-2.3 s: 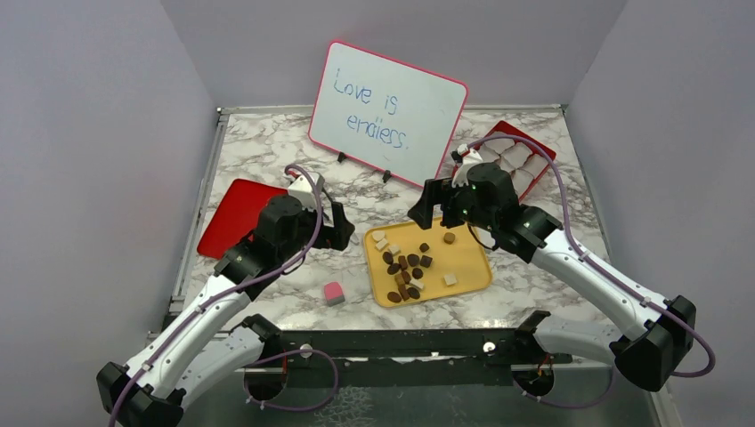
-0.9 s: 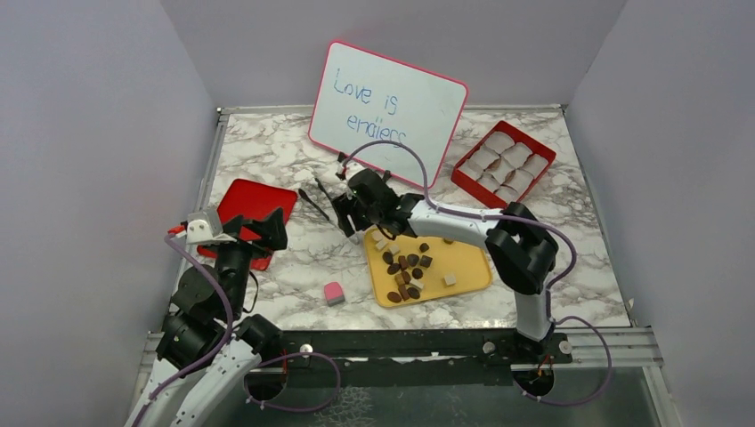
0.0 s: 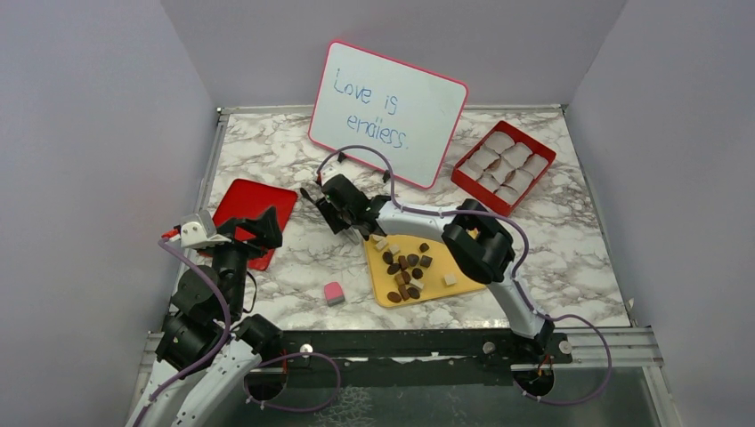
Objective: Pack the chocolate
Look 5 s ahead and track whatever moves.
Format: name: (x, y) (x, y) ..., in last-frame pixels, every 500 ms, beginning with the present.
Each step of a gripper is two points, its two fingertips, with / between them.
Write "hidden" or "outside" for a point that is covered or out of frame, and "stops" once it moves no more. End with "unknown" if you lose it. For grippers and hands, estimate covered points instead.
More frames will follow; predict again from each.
black-tipped metal tongs: (333, 213) (333, 213) (335, 210) (350, 219) (365, 226) (376, 229) (386, 230) (399, 236) (408, 247) (406, 251) (403, 250)
robot's left gripper: (235, 216)/(271, 206) (236, 216)/(271, 206) (239, 216)/(275, 205) (256, 216)/(291, 205) (300, 206)/(333, 198) (311, 210)/(344, 204) (317, 214)/(349, 209) (312, 209)/(346, 209) (298, 208)/(334, 211) stops
robot's right gripper: (331, 222)/(344, 211) (332, 221)/(343, 213) (334, 217)/(341, 212) (346, 221)/(353, 215) (362, 235)/(369, 228) (374, 234)/(381, 227) (383, 235)/(390, 228) (403, 238)/(413, 231) (407, 251)/(417, 244) (402, 252)/(411, 245) (398, 254)/(408, 246)

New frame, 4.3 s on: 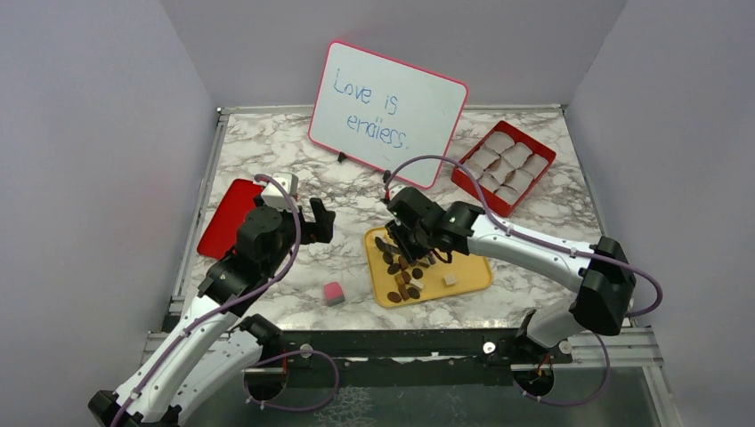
black-tipped metal tongs: (407, 251) (404, 251) (402, 250) (402, 250) (404, 250) (406, 250) (406, 250) (407, 245) (420, 221) (470, 178) (507, 158)
rectangular white chocolate: (381, 244) (381, 243) (381, 242) (382, 240) (384, 238) (385, 239) (385, 239) (386, 232) (388, 210) hidden hidden
robot's right gripper: (403, 253)/(413, 246) (399, 253)/(409, 246) (398, 254)/(408, 247) (396, 255)/(405, 248) (405, 256)/(414, 249) (404, 257)/(414, 249) (405, 257)/(414, 251) (406, 252)/(413, 247) (415, 220)/(423, 216) (478, 172)/(486, 171) (504, 159)/(511, 161)

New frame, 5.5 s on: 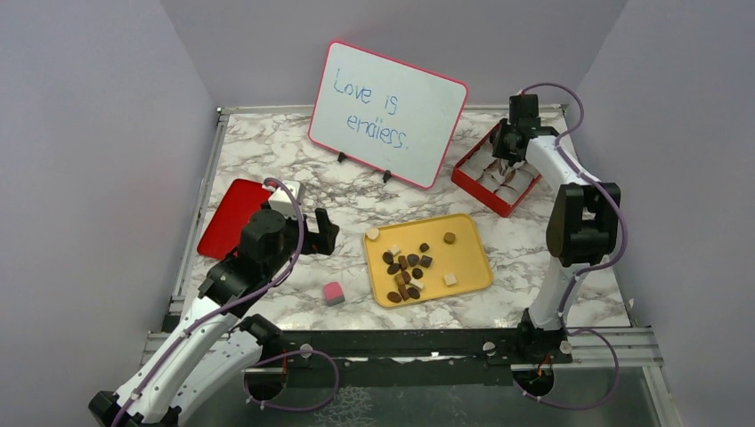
black-tipped metal tongs: (501, 153) (503, 151) (505, 152) (492, 172) (478, 203) (470, 231) (469, 239) (466, 244) (464, 245) (463, 230) (470, 188)
caramel-brown chocolate: (449, 237) (449, 237) (449, 237) (449, 237) (449, 237) (449, 237) (449, 237) (449, 237) (448, 236) (447, 217) (448, 176)
robot's right gripper: (497, 155)/(505, 156) (499, 151)/(511, 154) (504, 154)/(515, 157) (500, 159)/(511, 162) (462, 205)/(474, 205) (469, 231)/(481, 231) (467, 241)/(479, 240) (463, 247)/(475, 245) (461, 250)/(469, 249) (462, 241)/(469, 239) (461, 188)/(467, 187)

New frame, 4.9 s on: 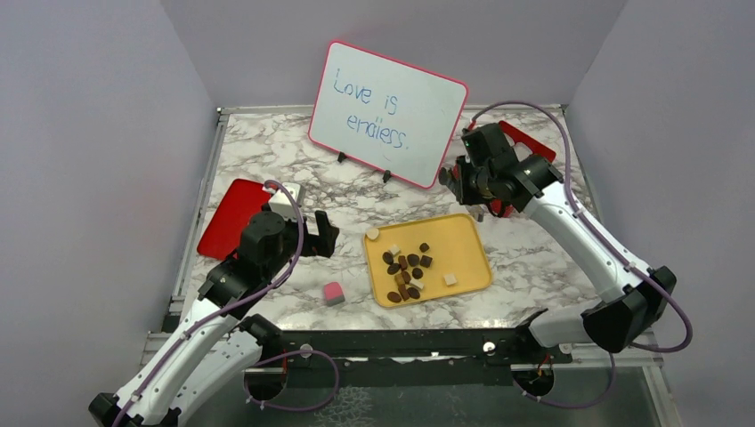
black-tipped metal tongs: (462, 196) (490, 166) (507, 155) (521, 153) (518, 152) (518, 150) (522, 143) (516, 154) (480, 184) (459, 223) (449, 242)
caramel-brown chocolate: (448, 176) hidden hidden hidden hidden hidden (516, 152) hidden hidden (516, 152) (516, 152)
robot's right gripper: (460, 197)/(467, 196) (487, 168)/(494, 168) (507, 161)/(513, 161) (519, 163)/(525, 164) (516, 161)/(522, 162) (515, 156)/(525, 158) (518, 153)/(528, 154) (512, 158)/(522, 159) (474, 185)/(484, 185) (455, 225)/(465, 223) (446, 245)/(455, 242)

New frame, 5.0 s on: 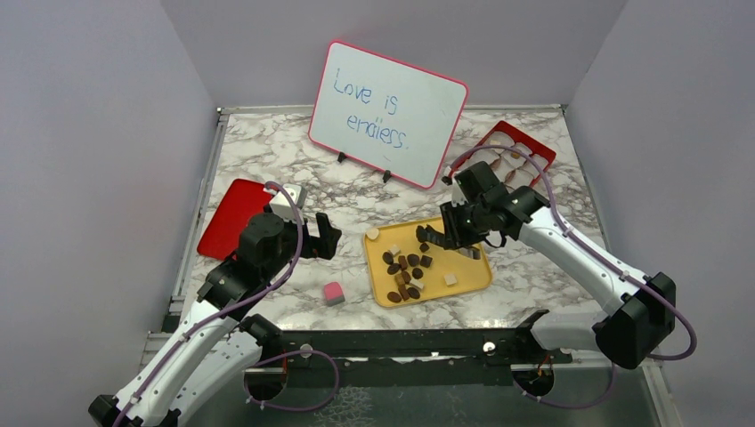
black-tipped metal tongs: (448, 243) (447, 250) (446, 254) (446, 254) (442, 222) (471, 188) (505, 168) (520, 162) (526, 160) stops
round dark chocolate: (423, 247) (423, 247) (423, 247) (423, 245) (422, 208) hidden hidden hidden hidden (534, 171) (534, 171)
robot's right gripper: (445, 246)/(455, 243) (443, 254)/(452, 250) (443, 257)/(451, 254) (444, 255)/(450, 252) (441, 223)/(447, 221) (468, 187)/(474, 186) (508, 177)/(514, 177) (521, 173)/(527, 174) (526, 167)/(533, 168) stops

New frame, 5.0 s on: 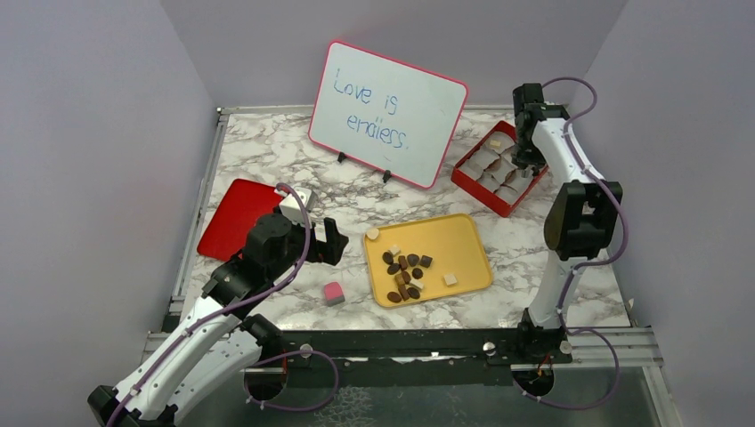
black-tipped metal tongs: (528, 160) (513, 170) (485, 202) (461, 240) (451, 264) (448, 271) (448, 265) (446, 249) (460, 218) (486, 192) (487, 176)
square dark chocolate: (426, 261) (426, 261) (426, 261) (426, 261) (426, 260) (428, 258) (429, 248) (429, 228) (435, 201) hidden hidden
robot's right gripper: (525, 168)/(536, 169) (510, 171)/(521, 172) (480, 202)/(491, 203) (459, 244)/(469, 243) (446, 269)/(456, 266) (446, 275)/(456, 272) (448, 272)/(454, 270) (444, 252)/(450, 250) (456, 219)/(462, 218) (489, 193)/(495, 193) (485, 179)/(491, 179)

